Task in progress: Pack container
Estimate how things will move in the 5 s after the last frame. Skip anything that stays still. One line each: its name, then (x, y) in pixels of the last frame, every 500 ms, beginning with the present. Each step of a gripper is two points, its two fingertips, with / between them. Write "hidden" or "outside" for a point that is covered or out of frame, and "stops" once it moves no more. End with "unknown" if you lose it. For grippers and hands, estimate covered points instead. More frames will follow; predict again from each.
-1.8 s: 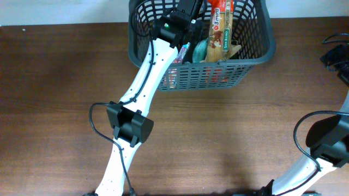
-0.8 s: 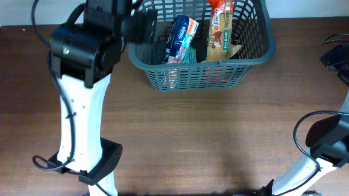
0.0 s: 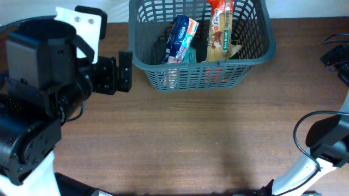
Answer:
robot's left gripper: (86, 48)/(131, 55) (88, 48)/(132, 58) (91, 46)/(134, 59) (78, 98)/(115, 102) (83, 111)/(118, 115) (90, 113)/(122, 117) (91, 115)/(124, 118) (96, 120)/(125, 122) stops

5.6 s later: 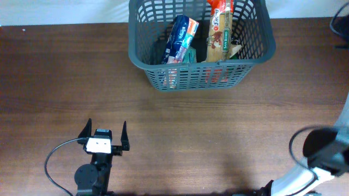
robot's right gripper: (346, 25)/outside (324, 12)/outside (293, 58)/(320, 74) (278, 94)/(305, 104) (270, 103)/(301, 109) (266, 109)/(296, 114) (262, 112)/(291, 116) (258, 115)/(287, 118) stops

